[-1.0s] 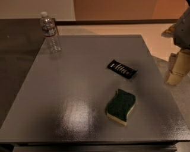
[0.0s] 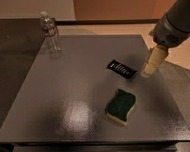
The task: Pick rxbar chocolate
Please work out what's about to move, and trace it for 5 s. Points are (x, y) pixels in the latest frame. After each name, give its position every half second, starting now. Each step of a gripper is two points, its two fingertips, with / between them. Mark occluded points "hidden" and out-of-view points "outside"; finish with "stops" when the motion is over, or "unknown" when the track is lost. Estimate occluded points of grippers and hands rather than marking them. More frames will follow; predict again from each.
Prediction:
black chocolate rxbar: (122, 69) (122, 69) (122, 69) (122, 69) (122, 69) (122, 69) (122, 70) (122, 70) (122, 69) (121, 63) (120, 56)
robot gripper: (145, 75)/(150, 34) (133, 75)/(144, 40) (127, 78)/(139, 47) (123, 82)/(136, 53) (121, 85)/(132, 58) (120, 83)/(129, 61) (121, 79)/(126, 65) (122, 75)/(125, 68) (123, 72)/(125, 66) (122, 63)/(124, 58) (121, 54)/(123, 50)

